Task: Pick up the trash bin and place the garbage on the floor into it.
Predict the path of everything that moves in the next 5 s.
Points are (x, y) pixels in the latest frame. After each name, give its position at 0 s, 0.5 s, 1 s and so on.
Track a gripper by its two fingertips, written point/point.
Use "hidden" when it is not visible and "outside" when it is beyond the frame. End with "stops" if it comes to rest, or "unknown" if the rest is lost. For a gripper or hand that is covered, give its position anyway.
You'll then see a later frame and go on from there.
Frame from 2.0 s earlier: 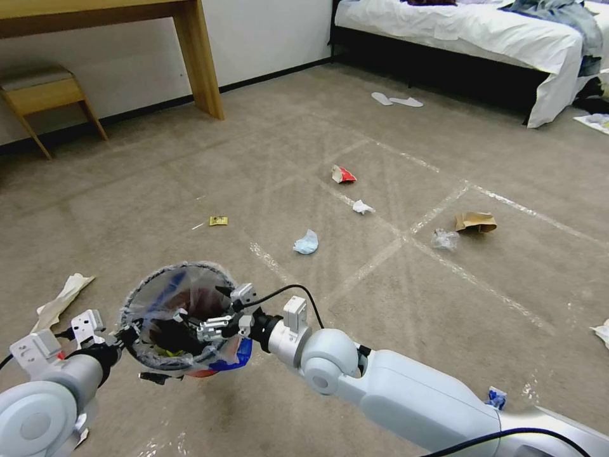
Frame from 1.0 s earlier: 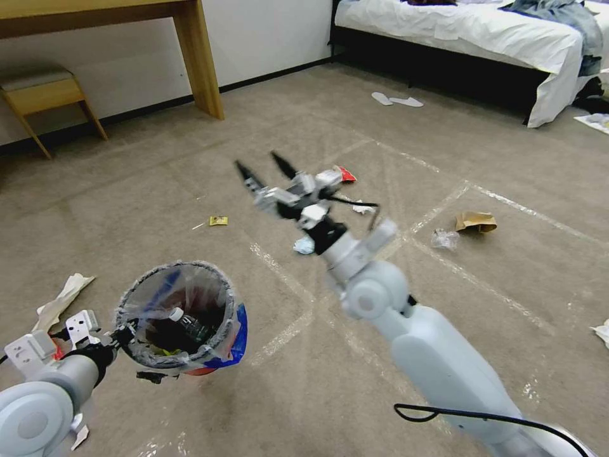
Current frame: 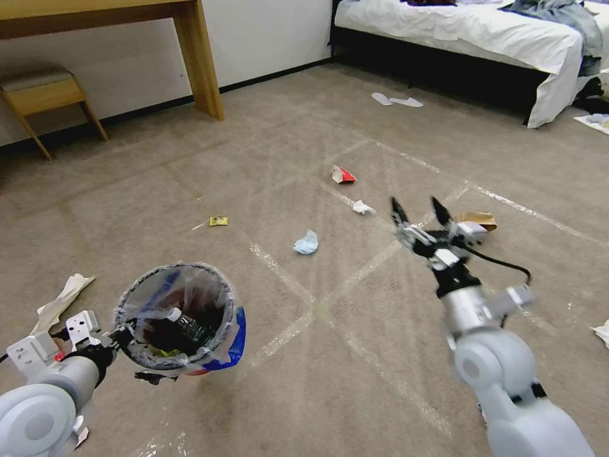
trash bin with plastic liner: (179, 320) (180, 325) (181, 327) (183, 329) (184, 330) stops
clear plastic bottle: (187, 326) (188, 331) (190, 333) (191, 335) (192, 337) stops
robot's left gripper: (133, 320)/(134, 320) (134, 325)/(135, 325) (139, 326)/(140, 326) (141, 329)/(141, 329) (140, 330)/(140, 330) (141, 330)/(141, 330) (140, 332)/(141, 332) (140, 331)/(141, 331) (140, 333)/(141, 332) stops
robot's right gripper: (426, 193)/(386, 195) (501, 300)/(461, 276) (540, 382)/(507, 341) (522, 429)/(496, 386) (524, 439)/(501, 403) (516, 439)/(506, 422) (509, 433)/(505, 427) (521, 438)/(501, 408) (518, 446)/(491, 403) (512, 439)/(497, 416) (504, 430)/(503, 430)

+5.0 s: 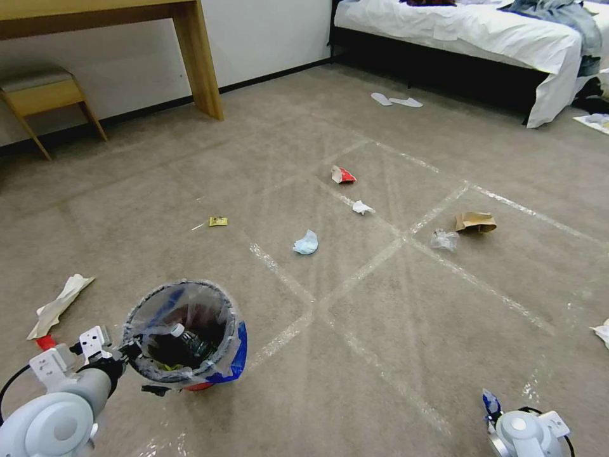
trash bin with plastic liner: (185, 335) (187, 330) (191, 330) (196, 320) (199, 312) (195, 303) (195, 300) (195, 301) (195, 303) stops
white and blue plastic bag: (496, 415) (509, 336) (421, 259) (337, 230) (255, 209) (213, 223) (204, 252) (198, 271) (195, 297) (194, 326) (193, 334)
clear plastic bottle: (192, 341) (194, 337) (199, 337) (205, 327) (209, 318) (207, 310) (207, 308) (207, 309) (205, 311) (204, 313) (200, 314)
robot's left gripper: (139, 336)/(140, 336) (140, 333)/(141, 332) (146, 332)/(146, 331) (155, 323)/(155, 322) (154, 312)/(155, 311) (153, 302)/(154, 301) (153, 297)/(154, 297) (153, 300)/(154, 299) (153, 301)/(154, 301) stops
robot's right gripper: (504, 430)/(503, 430) (503, 361)/(503, 360) (413, 267)/(413, 267) (328, 239)/(328, 240) (269, 223)/(269, 223) (221, 233)/(221, 233) (213, 259)/(212, 259) (206, 276)/(206, 276) (208, 278)/(203, 293) (217, 265)/(203, 306) (224, 220)/(197, 259)

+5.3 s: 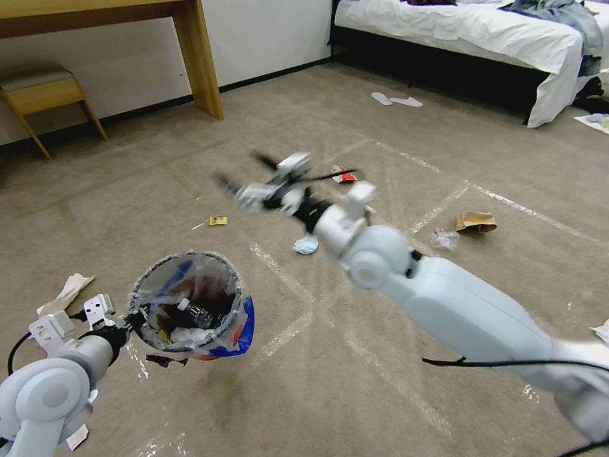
trash bin with plastic liner: (190, 307) (181, 311) (176, 314) stops
white and blue plastic bag: (192, 336) (183, 341) (176, 345) stops
light blue face mask: (305, 243) (305, 243) (305, 243) (305, 244) (306, 261) (306, 288) (306, 315) (307, 326) (307, 337) (308, 344) (307, 350)
clear plastic bottle: (198, 314) (187, 318) (180, 320) stops
robot's left gripper: (147, 306)/(147, 305) (137, 313)/(137, 313) (129, 316)/(129, 316) stops
robot's right gripper: (262, 150)/(223, 169) (431, 134)/(390, 138) (524, 219)/(465, 217) (519, 243)/(458, 241) (494, 253)/(438, 252) (493, 256)/(437, 256) (487, 257)/(432, 257) (481, 256)/(428, 256) (478, 256)/(425, 257) (477, 256)/(424, 256) (472, 254)/(420, 255)

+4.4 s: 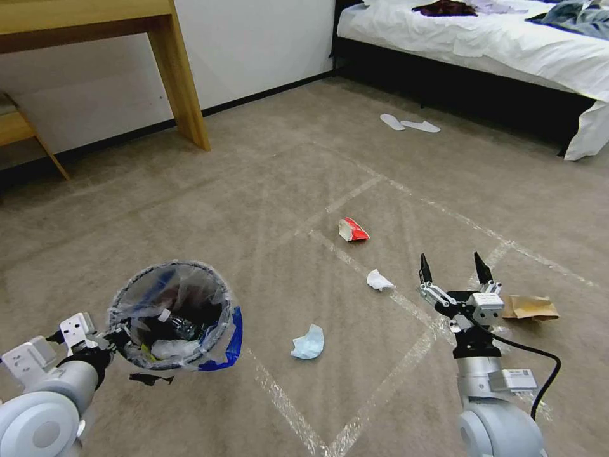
trash bin with plastic liner: (174, 317) (176, 316) (175, 315) (172, 317) (165, 321) (159, 323) (158, 322) (160, 321) (162, 320) stops
white and blue plastic bag: (176, 349) (178, 348) (177, 346) (175, 348) (168, 353) (162, 355) (161, 354) (163, 353) (166, 352) stops
clear plastic bottle: (179, 325) (181, 324) (180, 322) (178, 325) (171, 330) (164, 332) (163, 332) (165, 330) (167, 329) stops
robot's left gripper: (127, 320)/(128, 320) (129, 319)/(130, 319) (127, 318)/(128, 317) (127, 321)/(128, 321) (118, 326)/(119, 326) (113, 329)/(113, 329) (110, 329)/(111, 329) (114, 327)/(114, 326) (114, 326)/(115, 326) (118, 327)/(118, 327) (119, 328)/(120, 328)
robot's right gripper: (478, 256)/(425, 256) (472, 255)/(420, 256) (454, 247)/(406, 247) (384, 279)/(349, 276) (345, 309)/(312, 310) (326, 335)/(294, 337) (325, 345)/(293, 347) (324, 350)/(296, 352) (319, 350)/(298, 352) (313, 354)/(309, 354) (313, 346)/(313, 346)

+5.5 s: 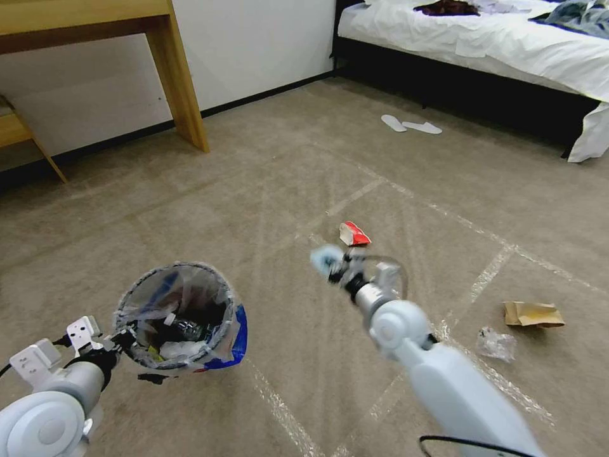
trash bin with plastic liner: (179, 318) (193, 313) (198, 314) (201, 316) (199, 314) stops
white and blue plastic bag: (183, 349) (198, 345) (202, 345) (205, 348) (203, 344) (203, 342) (202, 340) (202, 340) (201, 340) stops
light blue face mask: (327, 259) (292, 207) (263, 212) (235, 231) (228, 243) (200, 279) (198, 299) (214, 304) (225, 305) (224, 304) (222, 314)
clear plastic bottle: (185, 328) (200, 323) (205, 324) (207, 327) (207, 323) (207, 320) (204, 320) (203, 322) (202, 324) stops
robot's left gripper: (132, 323)/(132, 323) (151, 315)/(152, 315) (160, 319)/(161, 318) (159, 317)/(159, 317) (157, 313)/(157, 313) stops
robot's right gripper: (325, 269)/(325, 269) (297, 199)/(297, 199) (242, 200)/(242, 200) (236, 230)/(236, 231) (230, 243)/(230, 243) (203, 279)/(203, 279) (199, 297)/(199, 297) (215, 303)/(215, 303) (227, 303)/(226, 303) (230, 302)/(230, 303) (234, 291)/(216, 309)

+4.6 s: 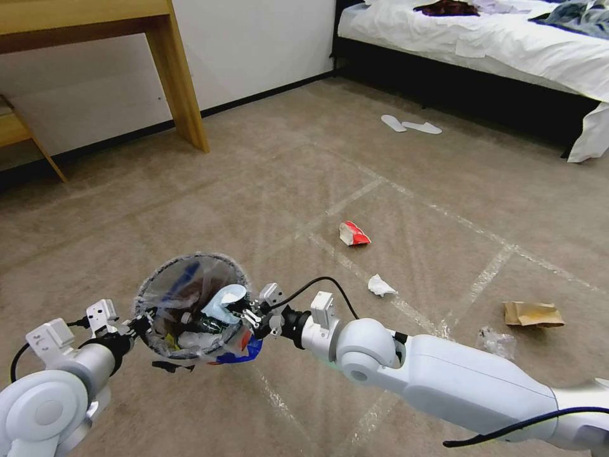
trash bin with plastic liner: (196, 309) (194, 313) (193, 312) (191, 310) (188, 309) (181, 310) stops
white and blue plastic bag: (200, 341) (197, 344) (196, 343) (194, 342) (192, 341) (185, 342) stops
light blue face mask: (224, 304) (221, 316) (220, 317) (219, 314) (217, 312) (211, 313) stops
clear plastic bottle: (200, 324) (197, 327) (196, 326) (195, 325) (193, 324) (185, 324) stops
robot's left gripper: (154, 309)/(154, 309) (153, 312)/(154, 311) (152, 313)/(153, 312) (151, 311)/(152, 311) (142, 310)/(143, 310) (135, 313)/(136, 313) stops
robot's right gripper: (231, 301)/(227, 304) (235, 290)/(214, 310) (240, 284)/(208, 316) (223, 216)/(182, 238) (348, 146)/(310, 159) (489, 191)/(431, 201) (497, 231)/(436, 235) (462, 248)/(407, 255) (447, 252)/(395, 259) stops

